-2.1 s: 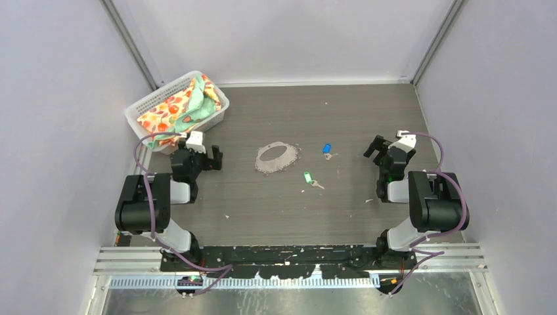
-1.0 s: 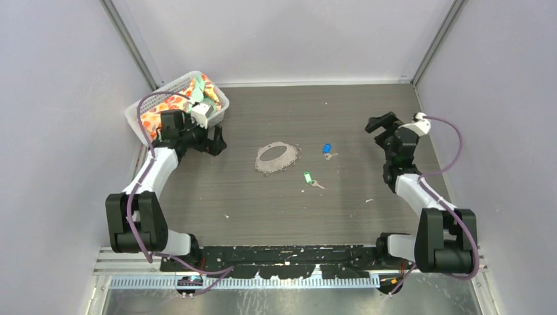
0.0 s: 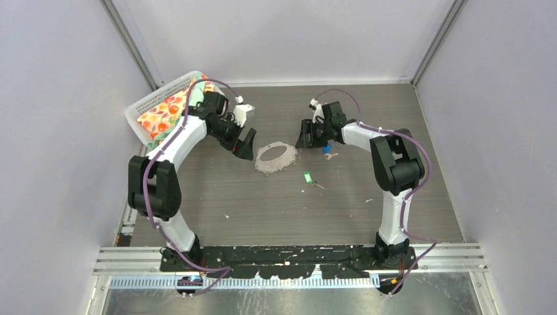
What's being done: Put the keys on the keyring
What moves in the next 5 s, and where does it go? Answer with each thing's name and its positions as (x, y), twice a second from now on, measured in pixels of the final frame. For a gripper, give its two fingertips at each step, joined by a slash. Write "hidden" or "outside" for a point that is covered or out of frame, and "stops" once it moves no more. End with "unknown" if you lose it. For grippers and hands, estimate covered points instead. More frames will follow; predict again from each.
grey metal keyring plate: (277, 157) (277, 157) (275, 156) (270, 156) (262, 164) (259, 177) (259, 187) (262, 194) (256, 186) stops
robot's left gripper: (238, 147)/(252, 158) (237, 149)/(252, 161) (237, 149)/(251, 160) (238, 146)/(250, 157) (244, 149)/(247, 159) (247, 163)/(248, 171) (254, 168)/(254, 183) (254, 174)/(255, 181) (254, 175)/(255, 177) stops
robot's right gripper: (297, 147)/(308, 147) (294, 144)/(302, 143) (294, 146)/(298, 146) (294, 151)/(294, 151) (270, 153)/(270, 153) (263, 165)/(263, 165) (257, 174)/(257, 174) (253, 176)/(253, 176) (249, 170)/(249, 170) (247, 170)/(247, 170) (243, 174)/(246, 166)

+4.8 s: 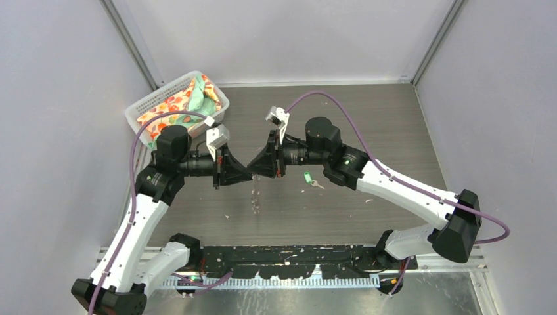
robot's left gripper: (253, 176)/(254, 176) (255, 177)/(255, 177) (246, 181)/(246, 182) (251, 178)/(250, 179) (253, 179)/(253, 179) (251, 185)/(251, 186) (251, 186)/(251, 187) (251, 185)/(251, 186) (252, 183)/(252, 184) (252, 182)/(252, 182) (251, 175)/(250, 192)
robot's right gripper: (245, 171)/(246, 169) (255, 181)/(260, 166) (272, 183)/(275, 167) (262, 183)/(264, 173) (258, 178)/(259, 168) (262, 180)/(263, 168) (254, 184)/(255, 174) (250, 183)/(250, 178) (249, 181)/(249, 179) (250, 178)/(250, 178) (254, 181)/(254, 181)

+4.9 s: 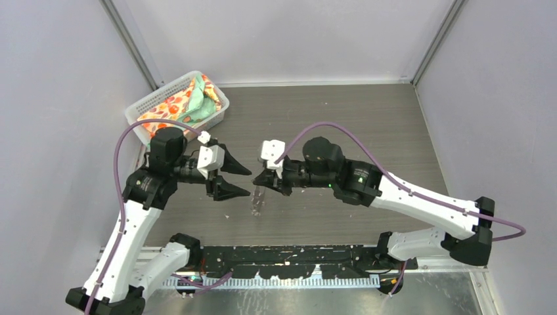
grey metal keyring plate: (259, 192) (258, 172) (255, 180) (253, 190) (252, 194) (263, 191) (271, 181) (265, 170) (263, 168) (268, 174) (268, 184)
robot's left gripper: (251, 175)/(250, 192) (252, 177)/(251, 185) (251, 175)/(250, 189) (249, 178)/(248, 185) (248, 180)/(248, 182) (244, 181)/(244, 192) (245, 162)/(249, 186) (253, 168)/(257, 189) (253, 166)/(257, 181) (254, 174)/(254, 175) (251, 177)/(254, 190)
robot's right gripper: (254, 181)/(254, 181) (250, 171)/(250, 171) (250, 176)/(250, 176) (253, 184)/(253, 184) (245, 182)/(245, 182) (256, 171)/(256, 171) (265, 161)/(265, 161) (264, 159)/(264, 159) (261, 165)/(261, 165) (257, 169)/(257, 169) (257, 179)/(257, 179)

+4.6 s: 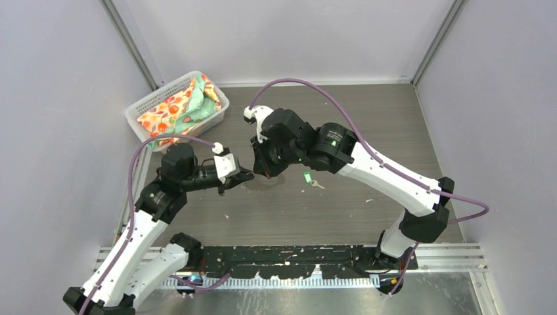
grey metal keyring plate: (270, 176) (267, 187) (264, 198) (262, 207) (265, 205) (265, 197) (269, 193) (267, 194) (263, 191) (265, 192) (271, 199)
robot's left gripper: (253, 174)/(253, 175) (253, 181)/(254, 197) (253, 197)/(253, 203) (255, 197)/(255, 198) (258, 194)/(258, 195) (261, 183)/(261, 183) (262, 180)/(262, 180) (262, 179)/(261, 180) (261, 179)/(261, 179) (261, 179)/(261, 179) (258, 179)/(258, 193)
robot's right gripper: (257, 170)/(257, 170) (256, 183)/(256, 183) (256, 198)/(256, 198) (255, 197)/(255, 197) (255, 191)/(258, 185) (271, 174)/(275, 166) (258, 174)/(260, 170) (264, 178)/(266, 174) (266, 176)/(266, 175) (264, 175)/(264, 175) (273, 180)/(273, 180)

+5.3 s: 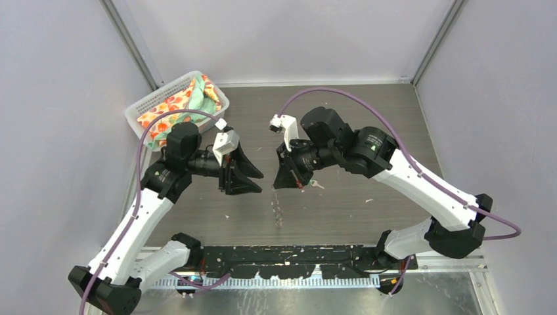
grey metal keyring plate: (276, 203) (273, 201) (270, 200) (270, 200) (269, 202) (268, 198) (268, 190) (270, 182) (272, 189) (280, 193) (278, 194)
robot's left gripper: (263, 178)/(262, 189) (267, 182)/(265, 192) (265, 191)/(265, 191) (265, 190)/(265, 191) (263, 192)/(263, 192) (263, 183)/(263, 184) (266, 171)/(266, 172) (267, 167)/(267, 168) (267, 167)/(267, 171) (267, 170)/(267, 182) (273, 182)/(271, 189)
robot's right gripper: (276, 186)/(276, 186) (268, 188)/(268, 188) (266, 188)/(266, 188) (264, 189)/(264, 189) (261, 188)/(265, 180) (289, 183)/(292, 173) (271, 171)/(274, 163) (267, 165)/(268, 163) (272, 165)/(272, 165) (281, 175)/(281, 175) (276, 182)/(276, 182)

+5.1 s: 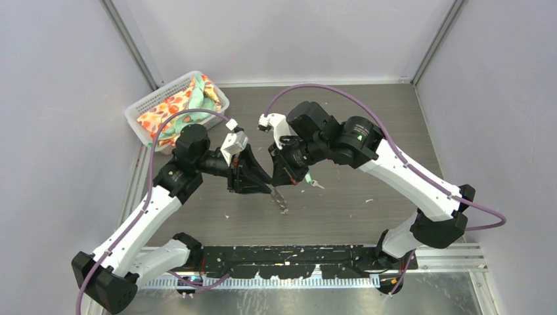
grey metal keyring plate: (276, 195) (276, 198) (276, 204) (277, 189) (275, 187) (272, 187) (272, 189) (275, 187) (271, 207) (263, 223) (262, 215)
robot's left gripper: (273, 183)/(271, 190) (272, 188)/(272, 188) (273, 186)/(272, 186) (271, 174)/(271, 175) (270, 171)/(270, 171) (269, 169)/(269, 169) (269, 169)/(269, 169) (266, 179)/(266, 179) (260, 192)/(259, 192) (255, 201)/(255, 201) (256, 201)/(256, 202)
robot's right gripper: (274, 183)/(274, 183) (272, 187)/(272, 186) (280, 179)/(288, 169) (286, 181)/(300, 167) (277, 180)/(282, 174) (279, 181)/(279, 181) (282, 182)/(282, 182) (281, 191)/(285, 183) (289, 184)/(294, 173) (285, 187)/(288, 174) (284, 190)/(287, 173)

